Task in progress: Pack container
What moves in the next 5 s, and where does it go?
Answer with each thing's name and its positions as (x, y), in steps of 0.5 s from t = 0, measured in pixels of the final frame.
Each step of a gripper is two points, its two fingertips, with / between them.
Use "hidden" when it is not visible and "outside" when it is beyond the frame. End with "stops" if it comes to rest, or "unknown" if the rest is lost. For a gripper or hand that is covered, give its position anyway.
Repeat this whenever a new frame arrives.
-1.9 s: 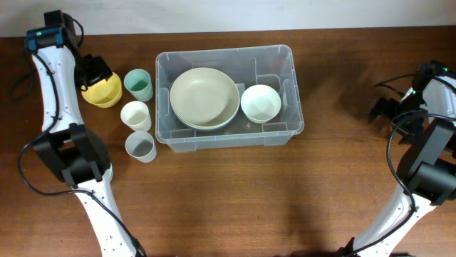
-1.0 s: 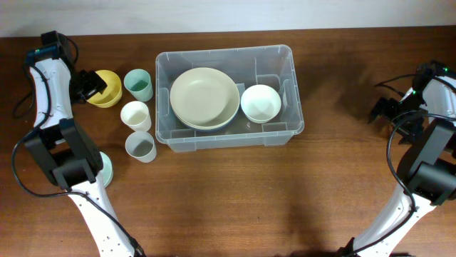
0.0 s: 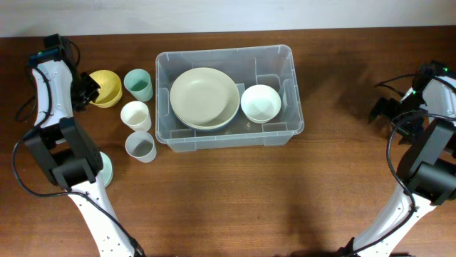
yellow bowl: (103, 89) (103, 90) (85, 94) (52, 82) (80, 45) (170, 30) (234, 48) (246, 65) (259, 82) (265, 94) (262, 98)
robot's left gripper: (87, 108)/(94, 102) (91, 105)/(91, 104) (84, 105)/(84, 105) (23, 102)/(23, 102) (56, 55)/(56, 55) (163, 35)/(163, 35) (225, 52)/(225, 52) (239, 74)/(239, 74) (250, 85)/(250, 85) (246, 87)/(246, 87) (244, 94)/(244, 94)

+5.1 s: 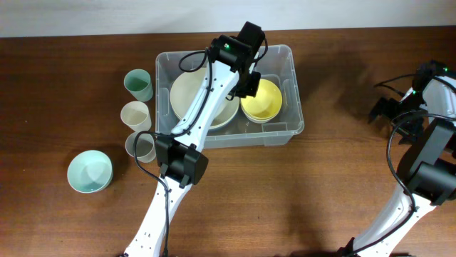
robot's left gripper: (243, 94)/(244, 94) (243, 92)/(246, 92) (221, 63)/(239, 65) (126, 42)/(152, 37) (89, 76)/(116, 67) (52, 141)/(76, 123) (74, 178)/(96, 160) (63, 206)/(80, 181) (56, 207)/(69, 182) (67, 194)/(82, 171) (77, 202)/(92, 180)

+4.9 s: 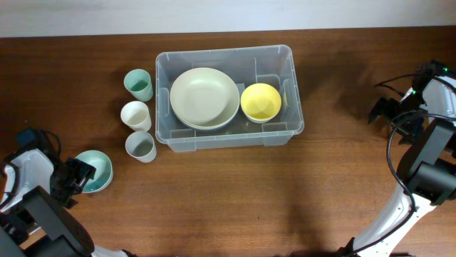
mint green bowl: (90, 171) (95, 168) (71, 144) (35, 88) (151, 33) (245, 53) (264, 77) (263, 90) (261, 96) (261, 100) (261, 101)
robot's left gripper: (77, 202)/(92, 180) (86, 188)/(86, 188) (55, 165)/(55, 165) (3, 103)/(3, 103) (152, 37)/(152, 37) (231, 62)/(231, 62) (246, 75)/(246, 75) (244, 90)/(244, 90) (242, 94)/(242, 94) (238, 94)/(246, 95) (223, 68)/(241, 69)

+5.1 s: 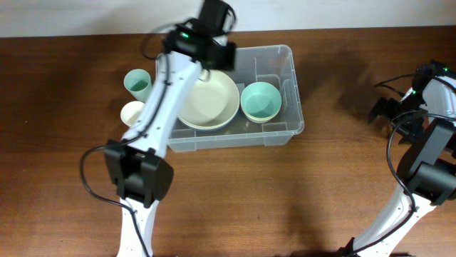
mint green cup: (139, 85) (139, 85) (139, 85) (139, 85) (140, 85) (116, 73) (105, 64) (175, 83) (245, 101) (244, 110) (242, 118)
robot's left gripper: (210, 57)/(229, 59) (107, 65)/(131, 60) (93, 69)/(114, 61) (118, 79)/(139, 73) (129, 86)/(136, 84) (111, 78)/(111, 78) (83, 41)/(83, 41) (205, 51)/(205, 51) (234, 97)/(234, 97) (238, 101)/(238, 101) (232, 111)/(232, 111)

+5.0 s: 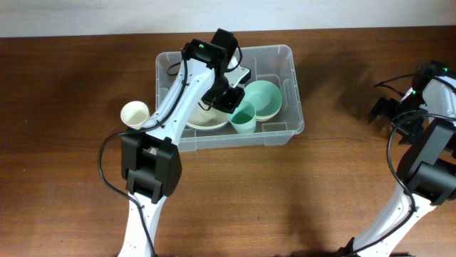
mint green cup: (242, 118) (243, 120) (244, 122) (247, 126) stops
robot's left gripper: (232, 111)/(232, 111) (232, 111)/(232, 111) (234, 112)/(234, 112) (237, 117)/(239, 118) (237, 118)/(241, 120) (240, 103)/(245, 106) (227, 77)/(242, 85) (137, 38)/(171, 42) (98, 64)/(139, 61) (89, 113)/(124, 100) (102, 129)/(135, 117)

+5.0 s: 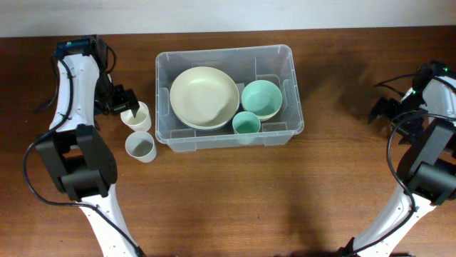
cream cup: (136, 116) (132, 118) (130, 112) (134, 74) (157, 53) (240, 93) (243, 107) (243, 113) (243, 115) (245, 119) (248, 124)
robot's left gripper: (102, 129)/(135, 117) (119, 131)/(127, 128) (110, 118)/(110, 118) (37, 79)/(38, 79) (157, 57)/(158, 57) (229, 95)/(230, 95) (232, 103)/(232, 103) (232, 111)/(232, 111) (231, 112)/(232, 112) (231, 112)/(232, 112) (225, 108)/(239, 112)

